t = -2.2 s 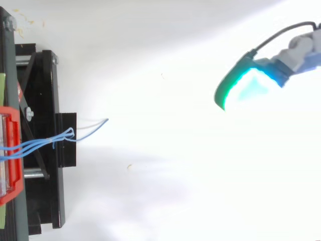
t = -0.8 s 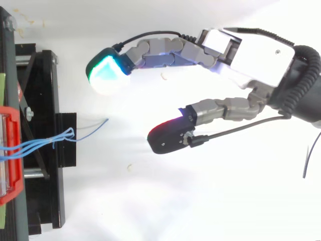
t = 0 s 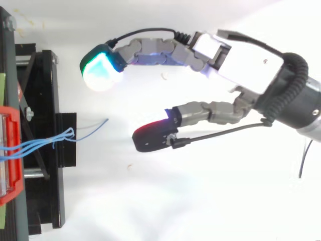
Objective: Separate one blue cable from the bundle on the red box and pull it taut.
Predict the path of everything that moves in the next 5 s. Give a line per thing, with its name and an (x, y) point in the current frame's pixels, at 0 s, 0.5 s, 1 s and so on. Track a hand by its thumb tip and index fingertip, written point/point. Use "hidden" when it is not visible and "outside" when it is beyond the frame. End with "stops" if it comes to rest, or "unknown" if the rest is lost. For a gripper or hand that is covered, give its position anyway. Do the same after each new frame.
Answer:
blue cable bundle: (46, 142) (46, 142) (46, 142) (46, 144) (47, 144) (47, 143) (48, 144) (49, 143) (52, 140) (54, 138) (55, 137)
five-fingered robot hand: (132, 133)/(94, 90) (113, 140)/(84, 104) (95, 147)/(73, 117) (80, 157)/(64, 132) (74, 156)/(59, 133) (72, 149)/(55, 128) (61, 168)/(47, 148) (52, 179)/(41, 159) (53, 171)/(47, 154) (54, 165)/(52, 151) (54, 163)/(55, 152)

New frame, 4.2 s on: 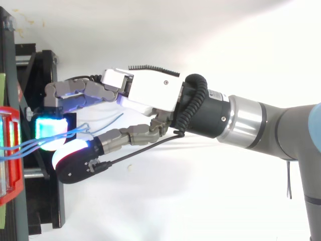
blue cable bundle: (54, 139) (54, 138) (55, 137) (56, 135) (56, 130) (56, 124) (58, 122) (61, 124) (64, 125) (61, 132) (62, 129)
five-fingered robot hand: (54, 166)/(51, 150) (54, 164)/(53, 151) (53, 162)/(55, 153) (54, 158)/(58, 151) (55, 143)/(62, 140) (57, 129)/(66, 128) (59, 125)/(67, 124) (60, 128)/(68, 127) (61, 131)/(68, 129) (66, 137)/(70, 133) (64, 136)/(70, 132)

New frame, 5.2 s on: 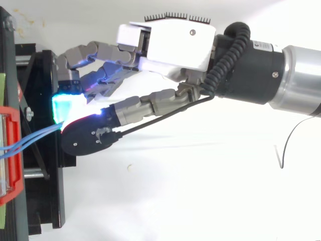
blue cable bundle: (63, 126) (64, 127) (65, 129) (67, 129) (67, 130) (66, 131) (64, 132) stops
five-fingered robot hand: (62, 133)/(69, 130) (62, 135)/(72, 130) (63, 137)/(75, 131) (62, 137)/(78, 131) (64, 139)/(79, 132) (67, 144)/(75, 132) (69, 149)/(72, 133) (69, 150)/(71, 133) (68, 148)/(72, 134) (67, 146)/(73, 135) (65, 144)/(70, 136)

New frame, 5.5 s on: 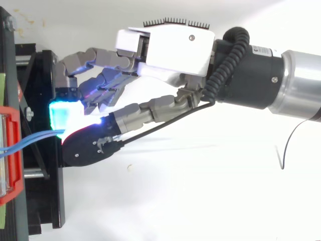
blue cable bundle: (62, 134) (63, 136) (63, 138) (63, 138) (63, 138) (62, 137) (65, 139) (64, 137) (58, 133) (49, 136) (44, 138)
five-fingered robot hand: (63, 143)/(67, 138) (64, 146)/(72, 138) (66, 149)/(77, 139) (68, 151)/(79, 139) (69, 152)/(80, 139) (67, 147)/(76, 140) (65, 142)/(74, 141) (67, 141)/(75, 141) (71, 124)/(83, 123) (72, 124)/(75, 119) (86, 127)/(76, 114)

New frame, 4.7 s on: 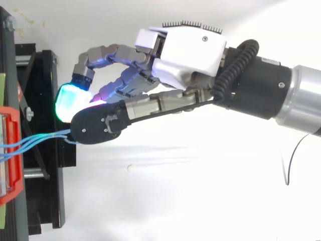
blue cable bundle: (46, 138) (42, 138) (49, 137) (43, 137) (44, 137) (46, 140) (47, 145) (49, 147) (61, 149) stops
five-fingered robot hand: (72, 127)/(68, 122) (96, 126)/(82, 109) (76, 153)/(47, 123) (67, 158)/(30, 123) (71, 153)/(40, 123) (74, 159)/(48, 132) (71, 173)/(48, 147) (65, 177)/(45, 157) (67, 175)/(61, 167) (64, 188)/(59, 175) (63, 173)/(58, 171)

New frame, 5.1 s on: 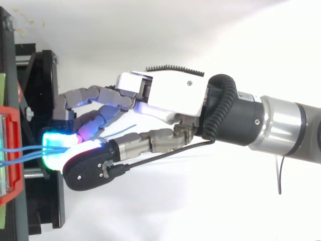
blue cable bundle: (60, 149) (64, 146) (60, 146) (60, 145) (62, 143) (61, 142) (63, 141) (61, 138) (61, 139) stops
five-fingered robot hand: (63, 169)/(58, 170) (70, 164)/(65, 161) (66, 171)/(64, 161) (58, 162)/(58, 161) (60, 162)/(58, 157) (63, 160)/(63, 155) (67, 157)/(64, 153) (72, 163)/(61, 151) (68, 156)/(60, 151) (66, 155)/(59, 151) (68, 163)/(59, 152)

